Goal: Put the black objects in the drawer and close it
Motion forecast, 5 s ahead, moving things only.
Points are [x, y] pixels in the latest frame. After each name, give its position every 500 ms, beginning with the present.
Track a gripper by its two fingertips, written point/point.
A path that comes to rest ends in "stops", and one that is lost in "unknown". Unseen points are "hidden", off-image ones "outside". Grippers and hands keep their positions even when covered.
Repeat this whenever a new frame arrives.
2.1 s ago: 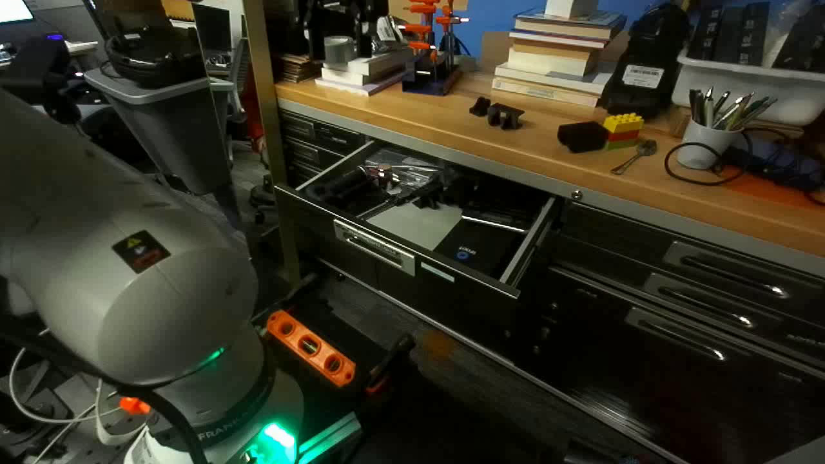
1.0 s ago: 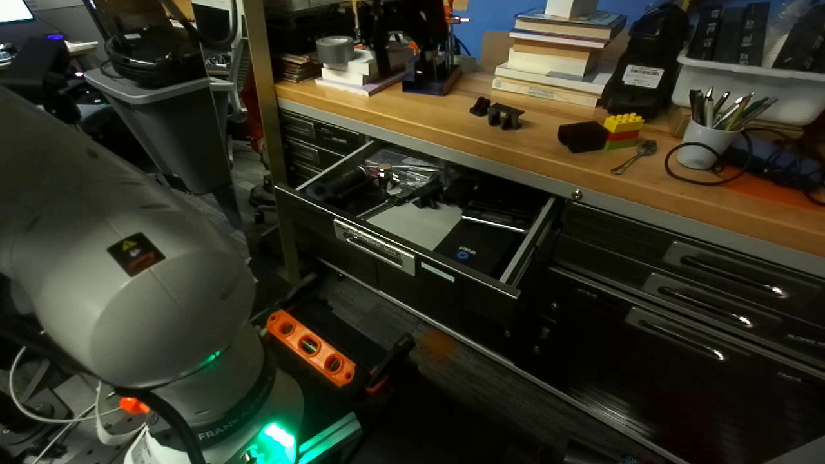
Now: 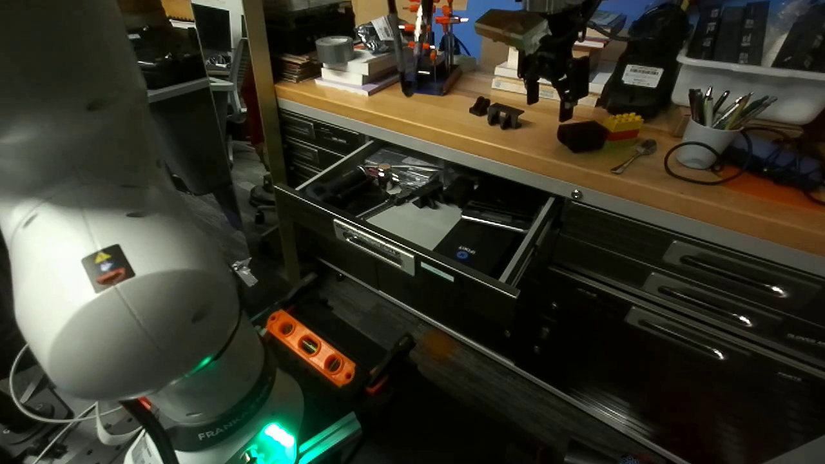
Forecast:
black block: [581, 137] [581, 137] [581, 137] [580, 137] [575, 138] [561, 141] [508, 148] [469, 170] [443, 183] [423, 192] [427, 201]
gripper: [565, 119]/[534, 105] [569, 117]/[542, 102] [590, 128]/[563, 112] [597, 144]/[571, 128] [590, 150]/[576, 141] [572, 153]/[556, 144] [517, 163]/[500, 152] [476, 181]/[457, 172] [450, 195]/[431, 186] [429, 204]/[411, 196] [432, 216]/[414, 209]

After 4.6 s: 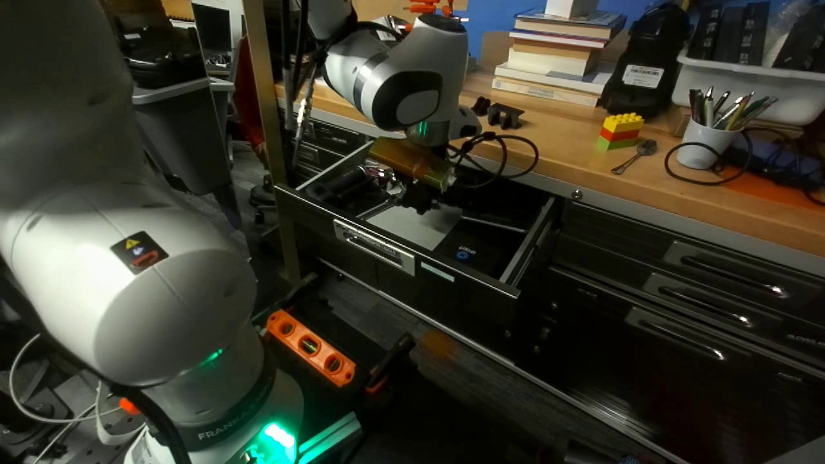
black block: [420, 196] [429, 202] [437, 208] [445, 214] stops
gripper: [428, 207]/[410, 199] [434, 217]/[416, 209] [447, 218]/[429, 211] [455, 219]/[426, 209] [464, 194]/[429, 182] [479, 139]/[443, 128] [492, 109]/[457, 100] [513, 110]/[479, 103] [530, 114]/[496, 107] [531, 118]/[498, 111] [528, 122]/[499, 116]

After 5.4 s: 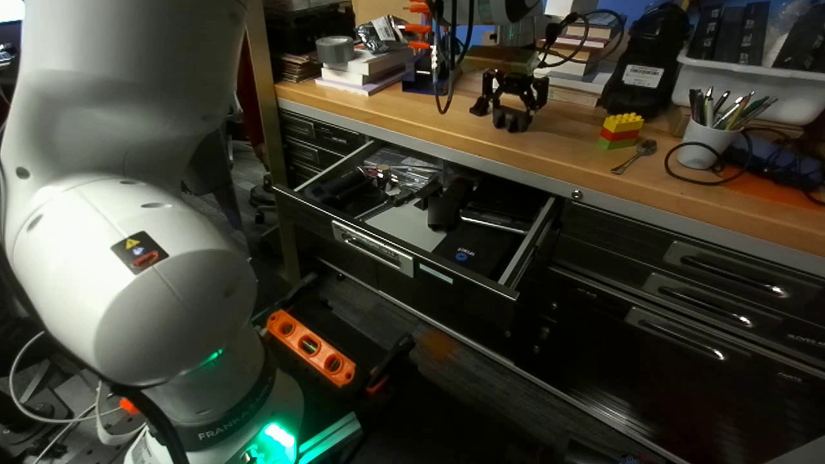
black pronged bracket: [512, 120] [489, 122] [452, 130] [431, 164] [409, 182] [393, 194] [394, 203] [396, 212] stops
gripper: [528, 124]/[499, 118] [508, 129]/[478, 122] [470, 137]/[440, 128] [448, 172]/[418, 160] [425, 193]/[399, 177] [405, 200]/[380, 184] [409, 209]/[383, 195] [411, 213]/[385, 201] [417, 211]/[387, 197] [430, 177]/[397, 165] [453, 121]/[419, 113]

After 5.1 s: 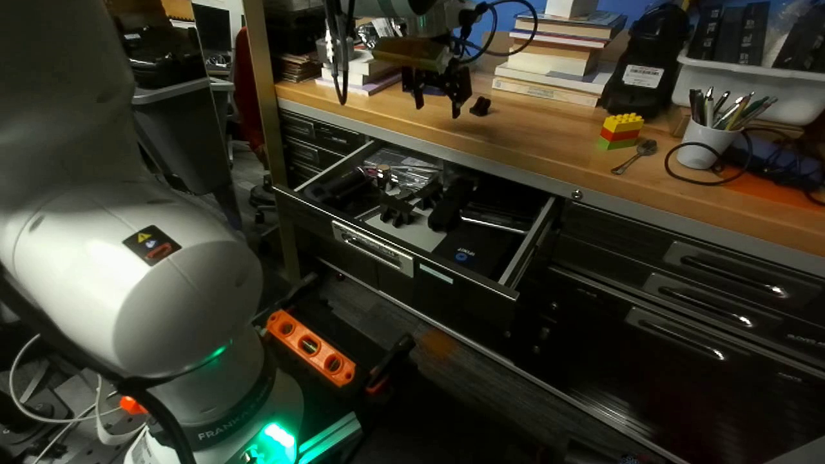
small black clip: [480, 107] [480, 107] [480, 107] [480, 107] [481, 107] [482, 109] [482, 116] [478, 132] [462, 163] [446, 194] [428, 217]
gripper: [456, 115]/[422, 108] [477, 101]/[446, 92] [499, 103]/[470, 94] [503, 107]/[476, 97] [499, 110]/[478, 102] [493, 108]/[484, 105] [491, 116]/[482, 113] [493, 128]/[483, 125] [483, 153]/[473, 148] [459, 194]/[450, 187] [436, 216]/[428, 209]

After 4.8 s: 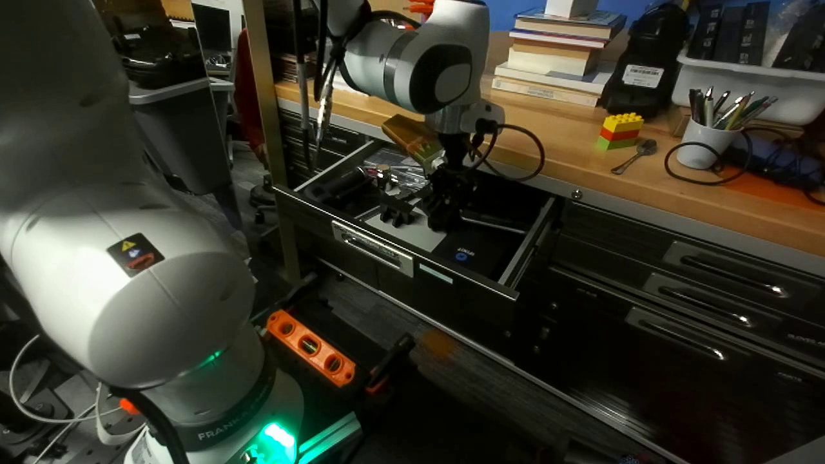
black block: [445, 214] [445, 214] [445, 214] [445, 214] [445, 214] [445, 214] [445, 214] [447, 212] [456, 202] [465, 192] [472, 185]
black pronged bracket: [396, 214] [396, 214] [396, 214] [396, 214] [396, 214] [396, 214] [396, 214] [398, 212] [408, 202] [419, 192] [427, 185]
small black clip: [437, 213] [421, 223] [420, 233] [423, 233] [423, 233] [423, 233] [423, 233] [425, 231] [436, 219] [446, 208] [454, 200]
black drawer with silver handle: [414, 226] [414, 226] [414, 226] [414, 226] [414, 226] [414, 226] [414, 226] [416, 224] [425, 215] [435, 206] [442, 200]
gripper: [445, 210]/[437, 202] [426, 224]/[419, 216] [425, 234]/[414, 220] [432, 232]/[409, 208] [443, 216]/[426, 196] [419, 232]/[420, 211] [397, 261]/[409, 240] [394, 264]/[411, 240] [406, 260]/[424, 233] [414, 234]/[426, 205] [416, 215]/[424, 186]

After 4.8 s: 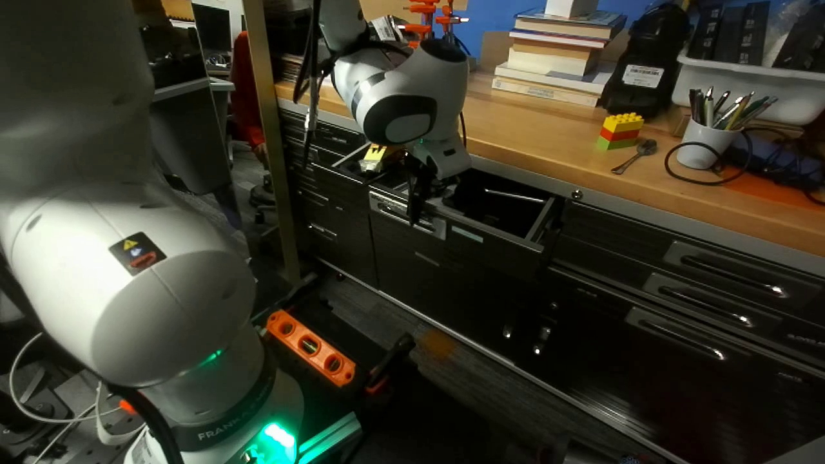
black drawer with silver handle: [441, 201] [444, 199] [446, 197] [446, 197] [446, 197] [446, 197] [446, 197] [447, 197] [452, 191] [459, 184] [463, 180]
gripper: [415, 219]/[424, 191] [423, 210]/[428, 182] [462, 198]/[461, 167] [484, 203]/[493, 177] [423, 232]/[442, 222] [408, 259]/[418, 249] [395, 274]/[401, 258] [392, 266]/[402, 247] [397, 256]/[412, 235] [407, 234]/[423, 212] [412, 220]/[426, 198]

